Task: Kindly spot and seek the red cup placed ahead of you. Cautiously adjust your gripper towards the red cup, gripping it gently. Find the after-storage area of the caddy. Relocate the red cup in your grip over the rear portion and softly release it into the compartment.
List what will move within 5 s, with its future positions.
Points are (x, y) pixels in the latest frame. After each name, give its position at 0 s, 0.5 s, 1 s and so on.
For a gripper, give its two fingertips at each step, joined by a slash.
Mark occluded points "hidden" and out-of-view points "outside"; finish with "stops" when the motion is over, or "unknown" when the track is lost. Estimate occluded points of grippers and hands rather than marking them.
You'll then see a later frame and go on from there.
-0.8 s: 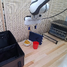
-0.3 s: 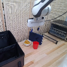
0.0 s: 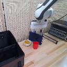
red cup: (36, 45) (36, 45) (36, 45) (36, 45) (36, 45) (35, 45) (36, 45) (38, 40) (38, 33) (37, 27) (32, 22)
dark blue book: (36, 38) (36, 38) (36, 38) (35, 38) (35, 38) (35, 39) (34, 40) (33, 41) (34, 42) stops
white bowl of fries: (27, 43) (27, 43) (27, 43) (27, 43) (27, 43) (27, 43) (27, 43) (26, 43) (24, 44) stops
gripper: (41, 32)/(36, 33) (43, 36)/(37, 37) (44, 40)/(38, 41) (43, 42)/(37, 43) (42, 43)/(37, 43) (40, 43)/(38, 43) (39, 43)/(39, 43) (41, 36)/(41, 36) (41, 29)/(41, 29) (40, 22)/(40, 22) (35, 17)/(35, 17)

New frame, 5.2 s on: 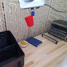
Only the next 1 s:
red cup: (30, 21) (20, 24) (10, 26)
gripper: (32, 16)/(32, 16) (23, 18)/(23, 18) (13, 20)/(13, 20)

